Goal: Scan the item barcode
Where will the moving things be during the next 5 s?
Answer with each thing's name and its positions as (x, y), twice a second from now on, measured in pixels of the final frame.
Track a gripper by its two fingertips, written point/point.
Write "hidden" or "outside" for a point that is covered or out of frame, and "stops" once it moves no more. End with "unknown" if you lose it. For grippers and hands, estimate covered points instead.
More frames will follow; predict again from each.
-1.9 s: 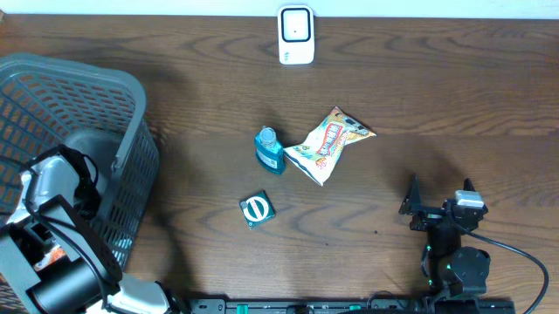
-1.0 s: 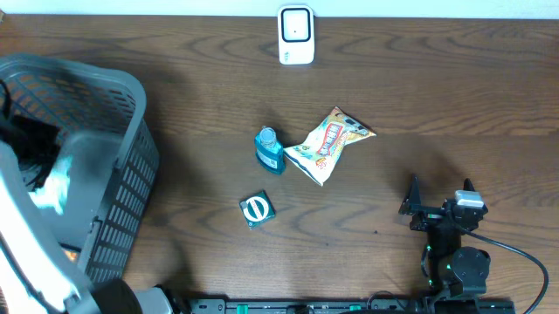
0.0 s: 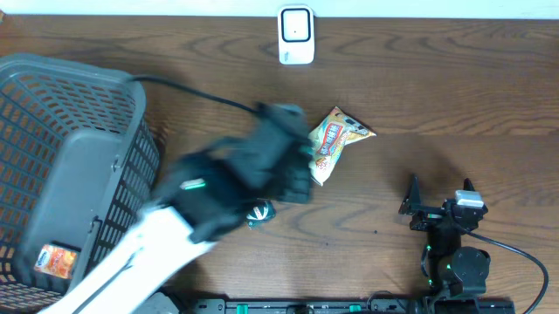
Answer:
robot's left gripper: (302, 171)/(304, 172) (321, 198)/(323, 198) (310, 202)/(336, 204) (286, 149)/(341, 157) (21, 159)/(74, 113) (40, 225)/(64, 176) (60, 263)/(80, 221) (49, 267)/(69, 227) (57, 262)/(72, 234) (58, 267)/(70, 248) (66, 270)/(67, 268)

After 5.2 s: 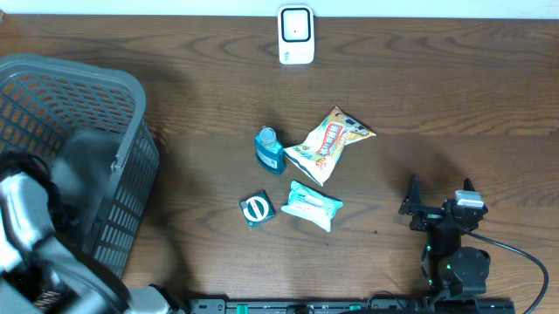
small orange packet: hidden (38, 111) (134, 139) (215, 165) (237, 178) (245, 176) stops
grey plastic basket: (68, 179) (68, 179) (68, 179) (68, 179) (68, 179) (68, 179) (68, 179) (66, 179) (59, 180) (54, 181) (54, 181)
robot's left gripper: (59, 253)/(60, 251) (52, 113)/(53, 112) (187, 157)/(189, 157) (219, 168)/(221, 168) (236, 181)/(238, 181) (224, 176)/(253, 173) (197, 181)/(220, 176) (177, 175)/(184, 173) (150, 163)/(157, 160) (168, 155)/(190, 150) (113, 34)/(182, 44)

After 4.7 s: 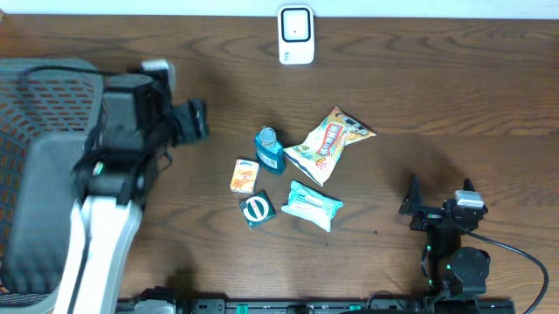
robot's left gripper: (166, 105)/(204, 102) (99, 62)/(173, 76) (81, 117)/(163, 140) (28, 304)/outside outside outside (85, 227)/(156, 241) (130, 178)/(187, 190) (162, 170)/(210, 182) (176, 175)/(217, 183) (176, 181)/(217, 187)
robot's right gripper: (414, 175)/(463, 180) (414, 175)/(463, 180) (414, 175)/(463, 180) (413, 175)/(461, 180) (379, 186)/(405, 182) (362, 207)/(381, 187) (359, 181)/(389, 159) (279, 137)/(319, 113) (257, 118)/(295, 92) (236, 143)/(268, 110) (241, 158)/(268, 129)

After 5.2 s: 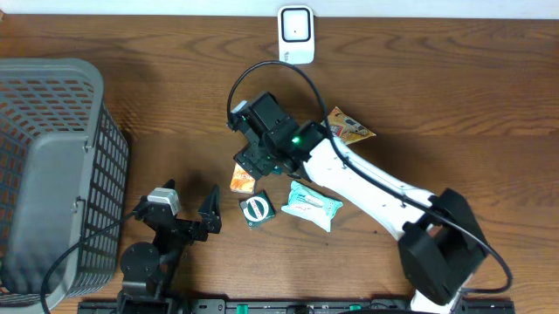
blue mouthwash bottle: (269, 151) (269, 151) (272, 153) (279, 167) (287, 171) (299, 146) hidden (328, 35) (368, 45) (419, 58) (469, 72)
robot's right gripper: (244, 160)/(268, 133) (255, 147)/(265, 137) (255, 155)/(263, 147) (286, 158)/(292, 149) (288, 174)/(291, 163) (297, 126)/(306, 116) (306, 76)/(316, 70) (312, 14)/(323, 9) (290, 2)/outside (308, 4)/outside (444, 45)/(453, 38)

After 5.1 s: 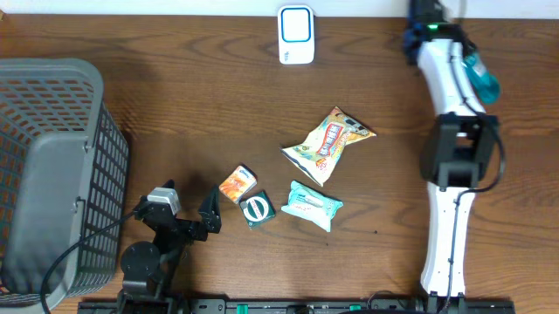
yellow snack bag: (329, 146) (329, 146) (329, 146) (329, 146) (329, 146) (329, 146) (329, 146) (329, 146) (329, 150) (329, 154) (350, 169)
robot's right gripper: (465, 56)/(475, 51) outside (537, 108)/outside (520, 105)/(553, 107) (506, 103)/(550, 111) (480, 41)/(530, 59) (405, 72)/(457, 83) (335, 119)/(383, 125) (318, 137)/(354, 147) (332, 153)/(332, 153) (356, 169)/(356, 169)

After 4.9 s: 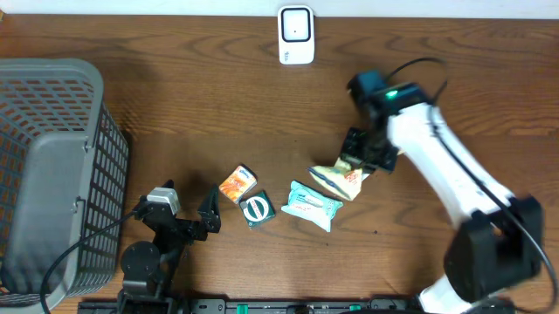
yellow snack bag: (352, 166) (348, 183) (344, 186) (338, 180) (337, 168) (357, 138) (368, 105) (343, 58) (324, 24) (328, 15) (355, 26)
robot's right gripper: (356, 169)/(356, 169) (352, 201)/(352, 201) (331, 180)/(331, 180) (328, 179)/(328, 179) (327, 178)/(327, 178) (348, 150)/(348, 150) (372, 107)/(372, 107) (338, 45)/(338, 45) (320, 16)/(320, 16) (322, 5)/(322, 5) (395, 41)/(395, 41)

